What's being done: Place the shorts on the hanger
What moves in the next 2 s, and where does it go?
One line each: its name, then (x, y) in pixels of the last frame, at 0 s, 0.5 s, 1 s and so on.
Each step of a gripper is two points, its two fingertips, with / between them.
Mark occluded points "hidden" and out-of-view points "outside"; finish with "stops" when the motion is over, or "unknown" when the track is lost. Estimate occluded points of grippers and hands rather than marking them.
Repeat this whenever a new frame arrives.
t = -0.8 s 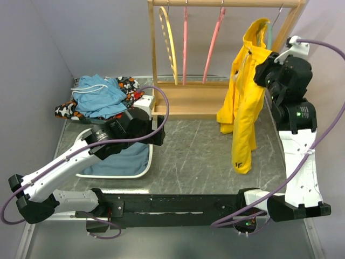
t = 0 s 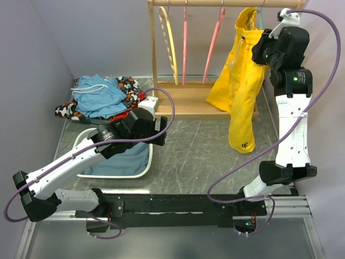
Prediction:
green hanger: (258, 26) (265, 32) stops
robot's left gripper: (145, 129)/(165, 135) (146, 130)/(166, 136) (146, 131)/(166, 136) (142, 135)/(162, 136) (137, 148)/(156, 146)
robot's right gripper: (254, 48)/(257, 48) (258, 56)/(261, 56) (260, 57)/(277, 62) (217, 101)/(234, 103) (181, 145)/(196, 142)

